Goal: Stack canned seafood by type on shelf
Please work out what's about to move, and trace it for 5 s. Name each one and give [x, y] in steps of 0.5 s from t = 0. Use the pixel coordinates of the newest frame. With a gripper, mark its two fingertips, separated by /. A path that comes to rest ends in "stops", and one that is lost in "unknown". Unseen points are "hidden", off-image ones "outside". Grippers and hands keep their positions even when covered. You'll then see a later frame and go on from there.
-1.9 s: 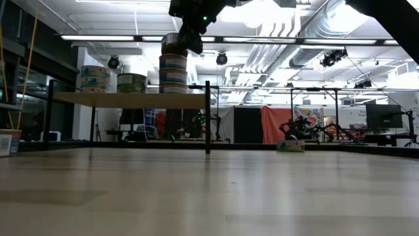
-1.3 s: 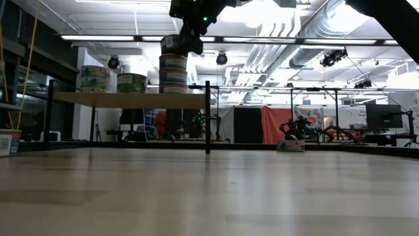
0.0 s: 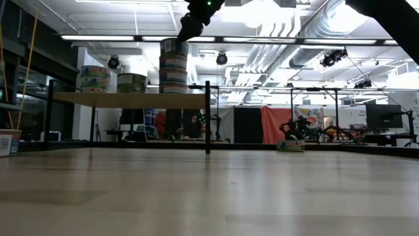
green and white tuna can: [291, 146] [291, 146] [291, 146] [291, 146] [291, 146] [291, 146] [289, 147] [281, 149] [255, 153] [208, 155] [188, 155]
robot's left gripper: outside outside outside outside outside outside outside [209, 3]/[209, 3] [179, 58]/[179, 58] [151, 86]/[151, 86] [177, 124]/[177, 124]
robot's right gripper: [177, 41]/[183, 33] [177, 28]/[186, 23] [215, 26]/[218, 41] [289, 98]/[305, 103] [267, 95]/[283, 101] [287, 133]/[288, 133] [288, 144]/[288, 144] [287, 149]/[287, 149] [259, 144]/[259, 144] [184, 103]/[184, 103] [257, 143]/[257, 143]

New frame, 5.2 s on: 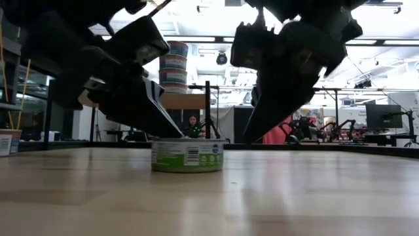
green and white tuna can: [187, 155] [184, 155] [181, 155] [181, 155] [174, 150] [167, 145] [160, 135] [170, 137] [164, 133] [151, 131] [145, 131]
robot's left gripper: [177, 129]/[177, 129] [152, 112]/[152, 112] [152, 117]/[152, 117] [147, 129]/[147, 129] [155, 112]/[155, 112] [146, 131]/[146, 131] [137, 131]/[137, 131] [137, 132]/[137, 132] [133, 142]/[133, 142] [131, 145]/[131, 145] [115, 125]/[115, 125]
robot's right gripper: [244, 143]/[244, 143] [232, 149]/[232, 149] [229, 157]/[229, 157] [218, 149]/[218, 149] [217, 147]/[217, 147] [212, 143]/[212, 143] [186, 107]/[186, 107] [174, 90]/[174, 90] [173, 89]/[173, 89] [164, 73]/[164, 73] [168, 44]/[170, 58]

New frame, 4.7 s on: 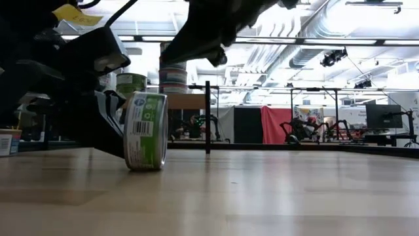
green and white tuna can: [145, 131] [145, 131] [145, 131] [138, 131] [119, 129] [108, 128] [117, 128] [130, 129] [138, 114] [138, 74] [139, 34]
robot's left gripper: [129, 145]/[129, 145] [104, 106]/[104, 106] [109, 97]/[109, 97] [114, 85]/[114, 85] [115, 65]/[115, 65] [106, 26]/[106, 26] outside outside outside outside outside
robot's right gripper: [163, 62]/[163, 62] [158, 38]/[175, 67] [158, 72]/[196, 98] [115, 84]/[158, 105] [127, 99]/[171, 116] [137, 16]/[131, 53] [155, 58]/[128, 69] [156, 112]/[128, 109] [144, 107]/[133, 105] [148, 24]/[146, 21] [139, 19]/[142, 15]

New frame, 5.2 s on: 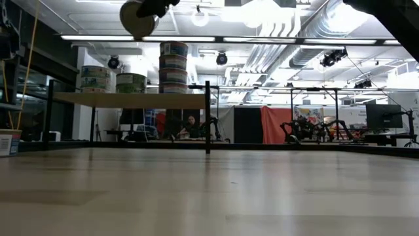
green and white tuna can: [139, 18] hidden hidden hidden hidden hidden hidden hidden [143, 1] [124, 23] [103, 45]
robot's left gripper: outside outside outside outside outside outside outside outside outside [116, 1]/[121, 4] [97, 37]/[98, 42]
robot's right gripper: [140, 12]/[143, 9] outside outside outside outside outside outside outside outside outside outside

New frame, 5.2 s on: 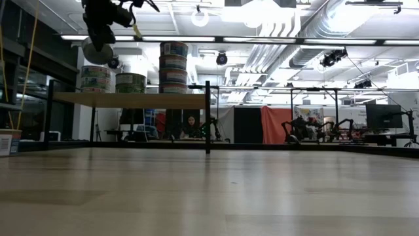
green and white tuna can: [98, 50] [97, 53] [96, 56] [96, 59] [95, 58] [94, 60] [108, 58] [130, 109] [137, 146] [126, 157] [126, 157]
green and white tuna can: [96, 73] [95, 73] [95, 73] [95, 73] [94, 73] [93, 73] [105, 73] [82, 110] [59, 131] [43, 130] [28, 129]
green and white tuna can: [95, 86] [95, 86] [94, 86] [94, 86] [93, 85] [92, 85] [103, 87] [99, 116] [96, 133] stops
dark green seafood can: [131, 84] [131, 84] [131, 84] [131, 84] [131, 84] [131, 84] [135, 83] [141, 83] [145, 83] stops
robot's left gripper: [95, 39]/[97, 44] [94, 48]/[95, 52] [93, 53]/[93, 60] [88, 52]/[87, 61] [87, 50]/[84, 57] [91, 47]/[91, 53] [121, 51]/[127, 50] [137, 44]/[142, 43] [134, 42]/[139, 42] [133, 39]/[137, 38] outside

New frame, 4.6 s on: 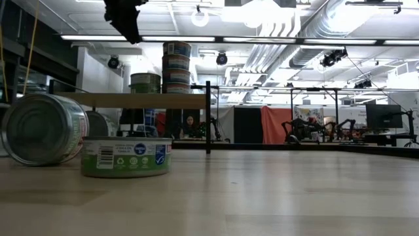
green and white tuna can: [44, 130] [24, 129] [0, 128] [0, 128] [4, 128] [23, 121] [78, 78] [103, 66] [95, 85] [94, 88] [95, 90]
robot's left gripper: [133, 39]/[137, 38] outside outside outside outside [5, 111]/outside [106, 22]/[106, 21] [97, 55]/[98, 60] [92, 73]/[93, 80] [93, 76]/[93, 83] [88, 75]/[91, 80]

